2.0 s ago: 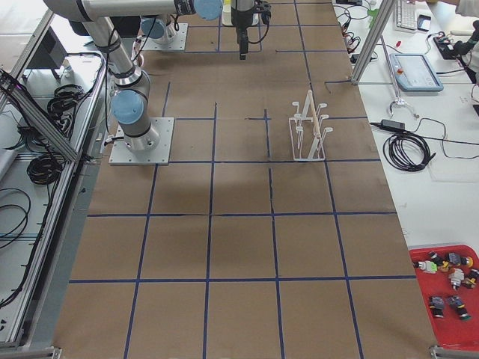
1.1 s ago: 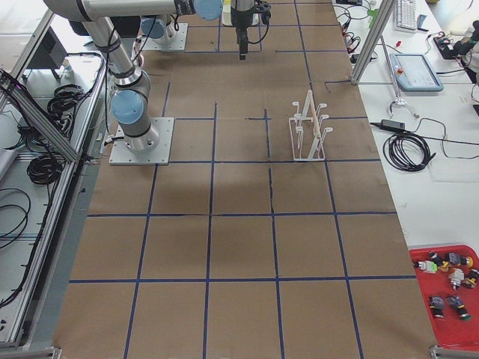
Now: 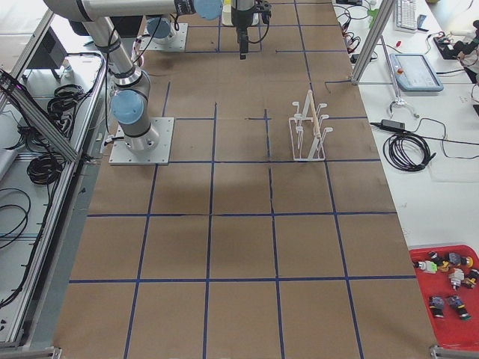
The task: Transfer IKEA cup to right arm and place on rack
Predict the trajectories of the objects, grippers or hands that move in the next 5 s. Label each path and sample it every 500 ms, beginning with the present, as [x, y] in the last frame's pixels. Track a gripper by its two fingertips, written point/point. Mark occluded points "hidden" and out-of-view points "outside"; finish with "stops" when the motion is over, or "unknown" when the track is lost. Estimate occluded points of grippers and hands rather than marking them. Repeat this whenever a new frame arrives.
robot's left gripper: outside outside outside/[258, 2] [255, 5]/[255, 12] [251, 12]/[250, 20] [249, 11]/[249, 19] [249, 12]/[249, 18] [250, 15]/[250, 15] outside outside outside
robot's right gripper: [241, 44]/[243, 59] [241, 44]/[243, 59] [241, 44]/[243, 59] [240, 45]/[243, 60] [240, 45]/[243, 60] [240, 45]/[242, 60] [240, 45]/[242, 60] [240, 45]/[242, 60] [244, 40]/[246, 56] [258, 30]/[262, 48] [265, 16]/[267, 38]

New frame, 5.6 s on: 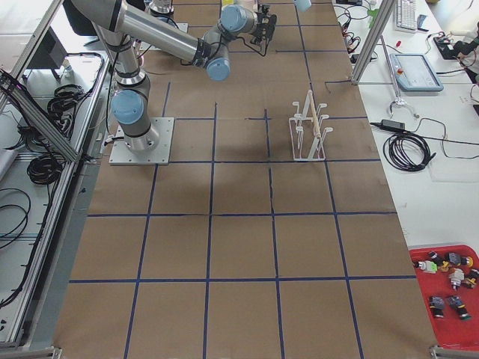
light blue cup: [302, 2] [297, 10] [292, 18] [288, 25] stops
robot's left gripper: outside [292, 14]/[292, 14] [286, 24]/[285, 24] [281, 25]/[280, 25] stops
robot's right gripper: [270, 16]/[265, 38] [277, 18]/[269, 38] [284, 21]/[275, 41] [286, 24]/[276, 43] [289, 27]/[279, 45] [288, 24]/[278, 42] [290, 21]/[280, 39] [291, 21]/[281, 39] [292, 21]/[282, 38] [293, 22]/[284, 38] [295, 20]/[286, 35]

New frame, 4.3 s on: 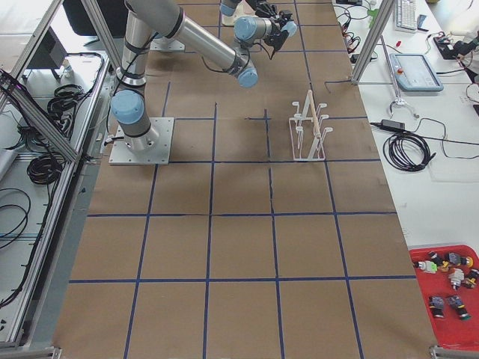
light blue cup: [287, 25] [288, 25] [288, 24] [289, 24] [289, 24] [294, 28] [305, 38] [316, 47] [327, 55] [337, 64] [343, 75]
robot's left gripper: [280, 24]/[279, 24] [280, 24]/[280, 25] [281, 24]/[280, 24] [283, 23]/[280, 24] [285, 18]/[276, 21] [283, 8]/[273, 11] outside outside outside outside outside
robot's right gripper: [293, 22]/[282, 39] [294, 21]/[285, 36] [295, 20]/[286, 33] [294, 20]/[287, 33] [295, 20]/[287, 33] [302, 21]/[293, 33] [311, 27]/[304, 42] [320, 44]/[318, 60] [330, 59]/[331, 73] [344, 58]/[347, 72] [348, 75]/[350, 89]

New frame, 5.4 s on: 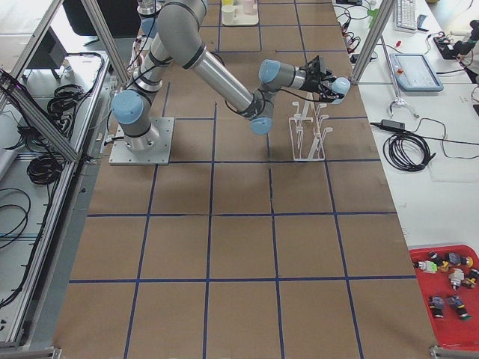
light blue cup: [339, 90] [337, 93] [334, 95] [332, 98] [329, 100] [327, 104] [324, 110] stops
robot's left gripper: outside outside outside outside outside/[227, 3] [229, 4]/[228, 12] [229, 10]/[228, 18] [229, 13]/[229, 21] [228, 15]/[228, 20] [228, 16]/[228, 16] outside
robot's right gripper: [343, 83]/[345, 96] [340, 86]/[342, 99] [337, 90]/[339, 103] [335, 92]/[337, 105] [333, 94]/[335, 107] [332, 94]/[333, 108] [330, 90]/[333, 109] [335, 83]/[338, 102] [340, 65]/[344, 84] [334, 43]/[340, 60] [325, 27]/[330, 47]

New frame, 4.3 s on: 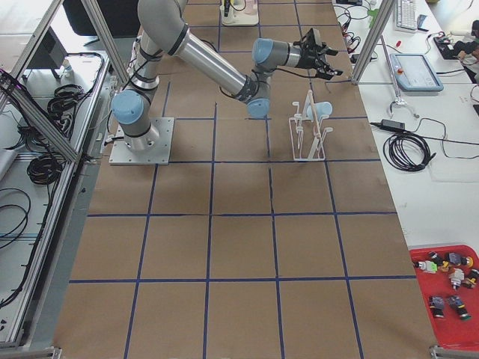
cream white cup: [227, 14] hidden hidden hidden hidden hidden hidden [297, 11] stops
robot's left gripper: [227, 17]/[227, 18] [232, 8]/[232, 8] outside outside outside outside [294, 9]/[293, 9] [291, 17]/[290, 17] stops
robot's right gripper: [338, 54]/[343, 72] [329, 33]/[335, 51] [320, 21]/[323, 43] [313, 17]/[312, 40] [306, 19]/[301, 40] [303, 19]/[297, 40] [302, 19]/[295, 40] [302, 19]/[295, 39] [301, 26]/[292, 44] [299, 31]/[289, 48] [298, 22]/[288, 39]

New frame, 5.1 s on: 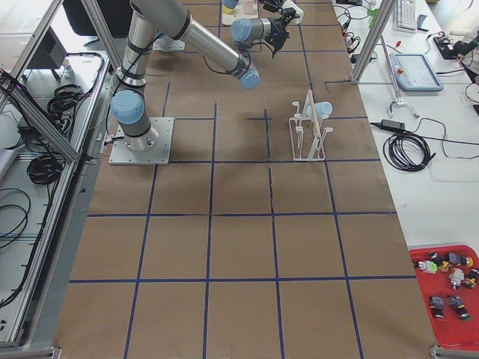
cream white cup: [293, 12] [294, 12] [294, 13] [294, 13] [294, 13] [294, 11] [294, 11] [297, 12] [305, 20] [318, 32] [330, 43]
robot's left gripper: [288, 16]/[288, 17] [288, 16]/[288, 17] [288, 16]/[288, 17] [288, 17]/[288, 17] [288, 17]/[288, 17] [288, 16]/[288, 16] [292, 13]/[287, 16] [291, 8]/[282, 14] outside/[273, 3] outside outside
robot's right gripper: [299, 20]/[289, 37] [301, 13]/[292, 31] [302, 10]/[293, 27] [303, 9]/[294, 26] [303, 10]/[294, 26] [302, 10]/[295, 23] [300, 8]/[294, 21] [302, 9]/[295, 21] [309, 11]/[302, 24] [322, 21]/[318, 36] [333, 36]/[335, 52]

